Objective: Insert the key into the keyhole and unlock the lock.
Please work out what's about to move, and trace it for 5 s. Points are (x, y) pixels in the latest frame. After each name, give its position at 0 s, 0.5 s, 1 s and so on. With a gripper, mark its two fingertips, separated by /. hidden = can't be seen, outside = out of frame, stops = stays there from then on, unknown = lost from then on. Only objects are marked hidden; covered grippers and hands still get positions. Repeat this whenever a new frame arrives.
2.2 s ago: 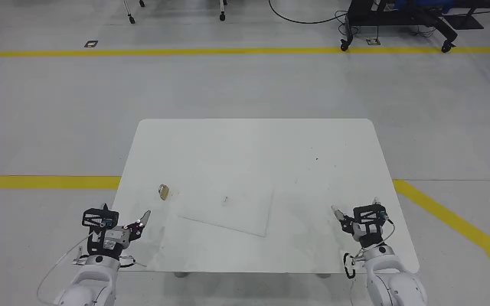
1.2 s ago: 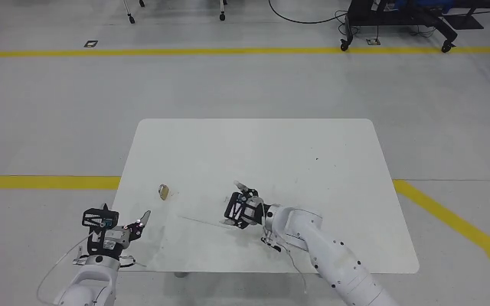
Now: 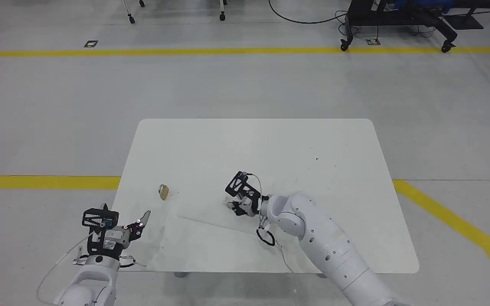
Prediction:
small silver key: (225, 200) (225, 200) (226, 197) (228, 190) (231, 182) (235, 179) (238, 177) (237, 178) (231, 181) (223, 186) (218, 188)
robot's left gripper: (103, 207)/(152, 214) (103, 207)/(152, 214) (103, 207)/(152, 214) (103, 207)/(152, 214) (103, 207)/(152, 214) (103, 207)/(152, 214) (126, 203)/(165, 209) (156, 216)/(179, 223) (183, 225)/(168, 211) (193, 212)/(185, 208) (205, 201)/(200, 197)
robot's right gripper: (223, 206)/(234, 192) (221, 207)/(232, 193) (222, 201)/(224, 199) (228, 188)/(229, 188) (233, 182)/(233, 182) (233, 182)/(233, 182) (242, 177)/(242, 177) (241, 178)/(241, 177) (239, 178)/(239, 178) (227, 187)/(227, 187) (224, 187)/(224, 187)

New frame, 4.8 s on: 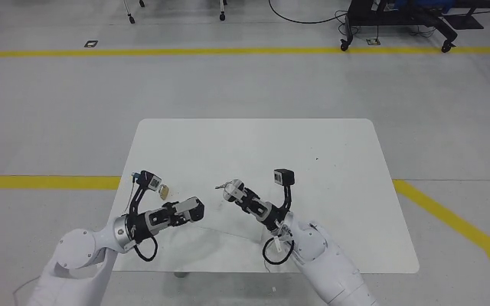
small silver key: (221, 187) (214, 191) (211, 190) (211, 189) (210, 191) (212, 190) (220, 184) (228, 178) stops
robot's left gripper: (202, 207)/(194, 202) (208, 196)/(205, 193) (209, 190)/(209, 190) (208, 188)/(208, 188) (207, 192)/(207, 192) (205, 191)/(205, 191) (185, 198)/(174, 181) (101, 199)/(91, 179) (136, 199)/(162, 192) (156, 190)/(169, 189) (167, 190)/(167, 190)
robot's right gripper: (227, 186)/(226, 186) (219, 189)/(219, 189) (216, 191)/(216, 191) (216, 189)/(216, 189) (216, 188)/(215, 189) (213, 189)/(213, 189) (227, 178)/(227, 178) (236, 173)/(236, 173) stops

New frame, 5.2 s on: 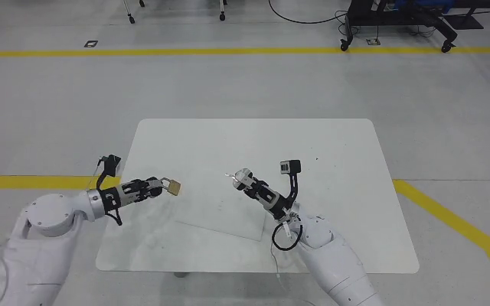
small silver key: (231, 176) (231, 176) (231, 176) (231, 176) (231, 176) (231, 176) (231, 176) (231, 176) (232, 173) (230, 167) (223, 164)
brass padlock: (171, 187) (183, 184) (191, 187) (199, 191) (200, 193) (198, 194) (202, 195) (196, 180) (197, 183) (207, 178) (216, 175)
robot's left gripper: (162, 183)/(163, 183) (169, 178)/(169, 178) (181, 179)/(181, 179) (198, 190)/(198, 190) (195, 192)/(204, 194) (191, 190)/(201, 192) (200, 191)/(200, 191) (191, 176)/(191, 176) (189, 180)/(189, 179) (199, 169)/(198, 169) (213, 173)/(213, 173)
robot's right gripper: (236, 173)/(236, 173) (236, 173)/(236, 173) (236, 173)/(236, 173) (236, 173)/(236, 173) (236, 173)/(236, 173) (236, 173)/(236, 173) (236, 173)/(236, 173) (236, 173)/(236, 173) (236, 173)/(236, 173) (235, 164)/(235, 165) (225, 162)/(225, 163)

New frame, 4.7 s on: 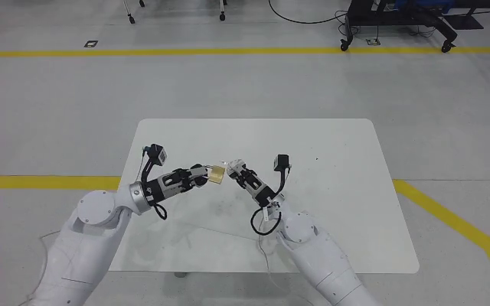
small silver key: (227, 164) (220, 164) (213, 164) (206, 163) (209, 160) (206, 163) (206, 163) (219, 157) (231, 152) (244, 146) (262, 155)
brass padlock: (214, 174) (216, 176) (211, 174) (200, 171) (200, 166) (168, 178) (169, 175) (190, 165) (210, 156) (230, 146) (247, 146)
robot's left gripper: (207, 170)/(207, 170) (211, 173)/(211, 173) (209, 169)/(209, 168) (208, 165)/(208, 165) (202, 161)/(202, 161) (177, 172)/(176, 171) (178, 169)/(177, 169) (218, 149)/(218, 149) (226, 147)/(226, 146) (237, 145)/(237, 144) (252, 146)/(252, 145)
robot's right gripper: (231, 162)/(231, 162) (224, 161)/(224, 161) (218, 161)/(218, 161) (210, 162)/(210, 162) (213, 160)/(213, 160) (210, 165)/(210, 165) (210, 165)/(211, 165) (236, 148)/(237, 148) (236, 139)/(237, 138) (242, 147)/(243, 146) (264, 160)/(264, 159)

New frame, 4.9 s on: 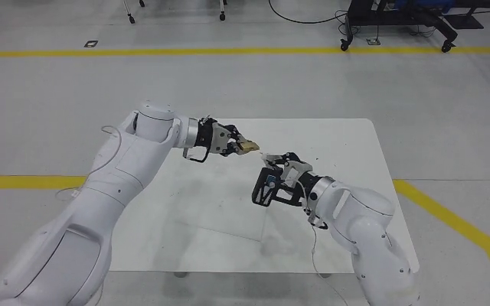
brass padlock: (246, 146) (252, 148) (253, 150) stops
robot's left gripper: (251, 146)/(251, 146) (255, 147)/(255, 147) (257, 149)/(257, 148) (258, 153)/(259, 152) stops
robot's right gripper: (264, 158)/(264, 157) (261, 160)/(261, 159) (263, 161)/(264, 160) (260, 163)/(260, 163) (263, 162)/(264, 162) (263, 163)/(263, 162) (263, 163)/(263, 163) (264, 162)/(264, 161) (260, 162)/(260, 161) (259, 160)/(259, 159) (258, 168)/(263, 150)

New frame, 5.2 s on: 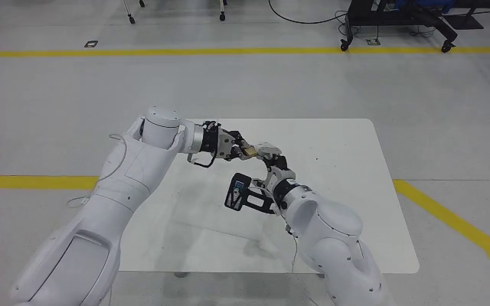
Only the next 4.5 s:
small silver key: (258, 155) (258, 155) (258, 155) (260, 155) (264, 160) (265, 166) (265, 162) (266, 151) (267, 140) (268, 146)
brass padlock: (250, 151) (250, 151) (251, 151) (253, 151) (258, 155) (259, 159) (259, 156) (259, 145) (259, 135) (259, 141)
robot's left gripper: (254, 151)/(254, 150) (254, 151)/(254, 150) (254, 151)/(254, 150) (255, 150)/(255, 149) (263, 156)/(263, 156) (264, 157)/(264, 157) (263, 157)/(263, 157) (260, 132)/(260, 132) (258, 132)/(258, 131) (259, 138)/(259, 138)
robot's right gripper: (252, 181)/(266, 143) (248, 190)/(270, 141) (252, 185)/(274, 145) (261, 169)/(262, 169) (259, 172)/(259, 172) (259, 175)/(259, 175) (259, 197)/(271, 159) (249, 175)/(271, 142) (258, 152)/(267, 140) (262, 155)/(277, 136)

